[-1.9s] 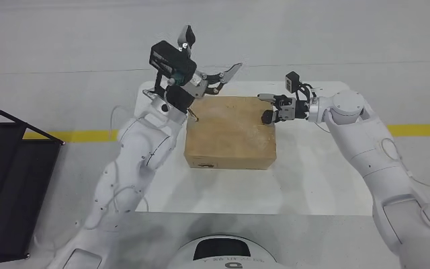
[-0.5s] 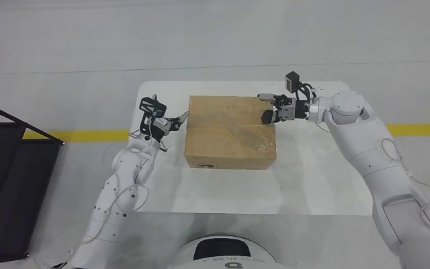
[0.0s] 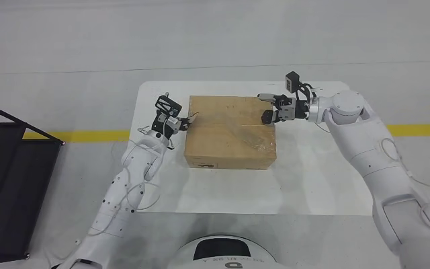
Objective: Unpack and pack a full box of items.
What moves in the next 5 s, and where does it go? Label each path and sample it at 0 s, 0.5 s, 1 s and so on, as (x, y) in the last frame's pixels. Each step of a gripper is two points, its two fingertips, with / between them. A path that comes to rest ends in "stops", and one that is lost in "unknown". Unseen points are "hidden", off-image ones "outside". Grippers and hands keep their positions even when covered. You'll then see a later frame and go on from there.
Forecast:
clear packing tape strip: (235, 131) (236, 131) (234, 129) (231, 127) (226, 128) (227, 126) (232, 124) (235, 123) stops
robot's right gripper: (258, 95)/(264, 120) (259, 92)/(263, 117) (276, 82)/(275, 105) (236, 122)/(265, 112) (223, 139)/(257, 120) (216, 127)/(252, 112) (245, 111)/(282, 108) (299, 101)/(331, 115) (291, 102)/(305, 119) (278, 115)/(288, 126) (283, 122)/(283, 122)

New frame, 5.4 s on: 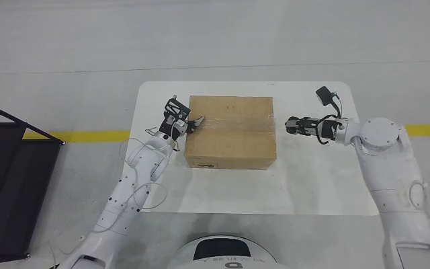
robot's left gripper: (173, 97)/(205, 119) (173, 97)/(205, 119) (173, 97)/(205, 119) (173, 97)/(205, 119) (173, 97)/(205, 119) (173, 97)/(205, 119) (173, 97)/(205, 119) (173, 97)/(205, 119) (173, 97)/(205, 119) (173, 97)/(205, 119) (162, 85)/(199, 106)
robot's right gripper: (285, 123)/(285, 123) (290, 116)/(299, 125) (299, 110)/(309, 126) (248, 106)/(254, 117) (230, 109)/(239, 123) (200, 111)/(217, 126) (202, 110)/(220, 127) (225, 110)/(241, 130) (254, 102)/(264, 126) (272, 95)/(278, 123) (293, 85)/(289, 113)

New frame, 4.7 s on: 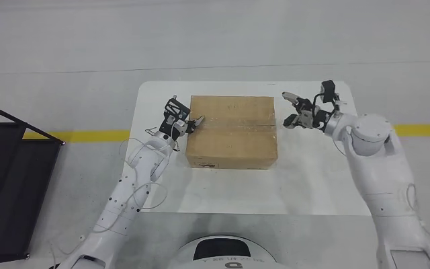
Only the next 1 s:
robot's left gripper: (173, 97)/(205, 119) (136, 77)/(179, 94) (128, 77)/(172, 93)
robot's right gripper: (283, 92)/(286, 120) (304, 81)/(296, 109) (306, 81)/(297, 110)

